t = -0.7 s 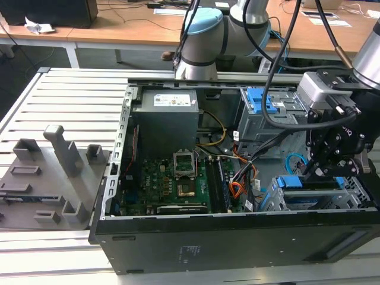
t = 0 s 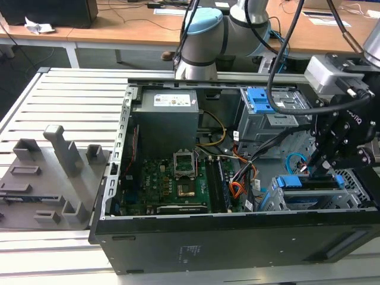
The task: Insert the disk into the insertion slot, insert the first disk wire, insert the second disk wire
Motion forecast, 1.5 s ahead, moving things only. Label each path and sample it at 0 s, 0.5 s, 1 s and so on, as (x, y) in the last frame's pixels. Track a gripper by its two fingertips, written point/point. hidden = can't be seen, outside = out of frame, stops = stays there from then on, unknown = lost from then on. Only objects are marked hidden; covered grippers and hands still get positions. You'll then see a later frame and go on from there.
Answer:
gripper: (314, 164)/(318, 171) (318, 155)/(322, 162) (320, 154)/(321, 154) (319, 154)/(320, 154)

